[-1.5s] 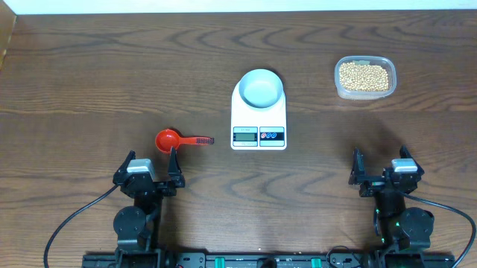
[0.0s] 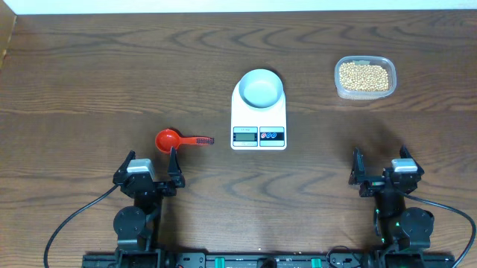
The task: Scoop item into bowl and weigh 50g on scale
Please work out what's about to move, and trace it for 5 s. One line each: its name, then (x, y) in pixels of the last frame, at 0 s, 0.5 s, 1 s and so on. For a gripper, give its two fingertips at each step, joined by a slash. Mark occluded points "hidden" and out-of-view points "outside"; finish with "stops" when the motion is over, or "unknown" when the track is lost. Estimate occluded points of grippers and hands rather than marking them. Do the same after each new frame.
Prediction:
robot's left gripper: (135, 154)/(172, 150) (135, 154)/(172, 150) (135, 154)/(172, 150) (132, 154)/(170, 150) (130, 154)/(168, 150) (129, 153)/(167, 149) (129, 155)/(166, 149) (109, 150)/(145, 134) (107, 137)/(143, 122) (107, 136)/(143, 121) (111, 142)/(145, 125)

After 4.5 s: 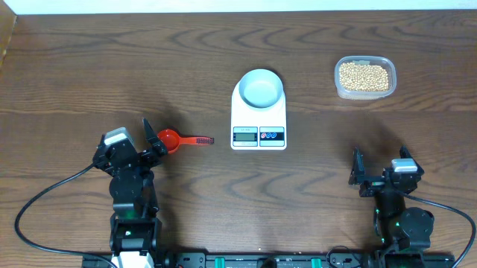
robot's left gripper: (107, 136)/(143, 121) (111, 142)/(145, 125) (104, 119)/(139, 100) (106, 105)/(140, 85) (111, 103)/(146, 84) (112, 103)/(146, 84) (117, 119)/(148, 97) (124, 125)/(152, 101) (135, 136)/(159, 110) (144, 142)/(164, 116) (148, 149)/(164, 129)

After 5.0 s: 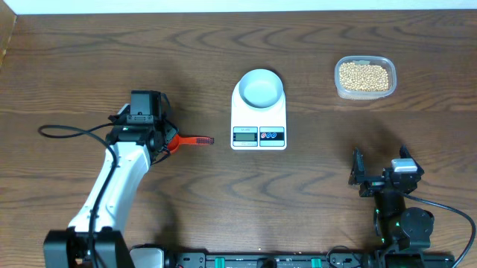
red measuring scoop: (180, 141) (180, 141) (180, 141) (180, 141) (183, 142) (185, 142) (184, 138) (181, 129) (183, 120) (199, 115) (229, 109)
robot's left gripper: (148, 149)/(164, 129) (156, 154)/(165, 138) (161, 156)/(166, 144) (165, 154)/(169, 146) (167, 156)/(170, 150) (168, 152)/(169, 151) (168, 151)/(168, 150) (160, 132)/(160, 131) (164, 125)/(165, 124) (172, 115)/(173, 114) (201, 112)/(202, 111)

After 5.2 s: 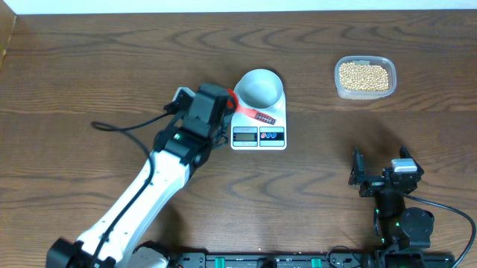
red measuring scoop: (241, 106) (254, 106) (258, 112) (255, 105) (254, 104) (253, 103) (253, 103) (253, 103) (253, 103) (255, 102) (265, 100)
robot's left gripper: (220, 112)/(220, 111) (233, 110)/(234, 109) (237, 113)/(238, 112) (232, 107)/(233, 105) (232, 106)/(233, 105) (232, 106)/(232, 105) (231, 106)/(232, 105) (231, 106)/(232, 105) (231, 106)/(232, 104) (231, 106)/(232, 104) (244, 104)/(245, 103)
robot's right gripper: (357, 149)/(399, 148) (357, 149)/(399, 148) (357, 149)/(399, 148) (357, 149)/(399, 148) (357, 149)/(399, 148) (357, 144)/(400, 141) (347, 128)/(384, 124) (311, 146)/(331, 128) (323, 117)/(344, 102) (311, 116)/(324, 111) (294, 116)/(303, 112)

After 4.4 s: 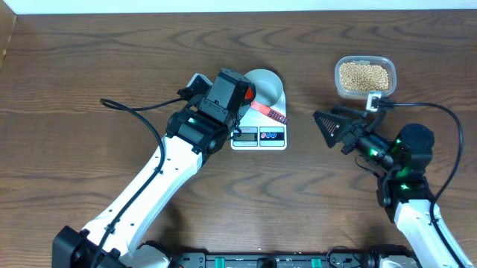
red measuring scoop: (253, 103) (263, 100) (270, 103) (273, 105) (275, 107) (276, 109) (276, 109) (280, 106) (293, 94) (314, 86) (332, 84)
robot's left gripper: (231, 106)/(232, 104) (240, 105)/(241, 103) (251, 108)/(251, 107) (254, 110)/(255, 109) (257, 111)/(258, 110) (257, 111)/(258, 110) (257, 111)/(258, 110) (253, 115)/(261, 106) (242, 122)/(259, 102) (223, 133)/(244, 110) (204, 129)/(226, 104)
robot's right gripper: (315, 114)/(331, 109) (294, 117)/(303, 112) (291, 116)/(297, 113) (287, 118)/(291, 116) (287, 118)/(289, 117) (286, 120)/(288, 119) (287, 120)/(287, 120) (289, 116)/(289, 116) (301, 106)/(301, 106) (326, 97)/(326, 97) (330, 96)/(330, 96)

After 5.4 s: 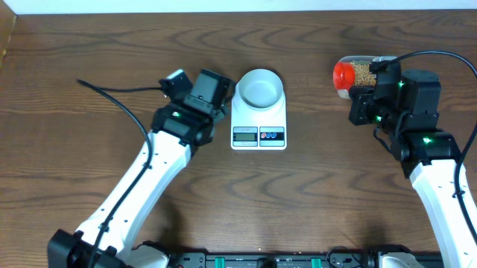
red measuring scoop: (347, 83) (349, 79) (351, 77) (351, 74) (351, 74) (351, 74) (351, 74) (351, 74) (350, 79) (369, 77) (377, 80)
robot's left gripper: (179, 120)/(208, 101) (141, 115)/(178, 99) (162, 112)/(200, 126) (169, 117)/(203, 139) (169, 116)/(202, 140) (178, 124)/(204, 156) (178, 120)/(204, 152) stops
robot's right gripper: (352, 90)/(352, 90) (354, 88)/(354, 88) (354, 85)/(354, 85) (355, 82)/(355, 82) (355, 82)/(355, 82) (355, 82)/(355, 82) (355, 82)/(355, 82) (355, 82)/(355, 82) (354, 88)/(354, 88) (372, 85)/(372, 85) (378, 89)/(378, 89)

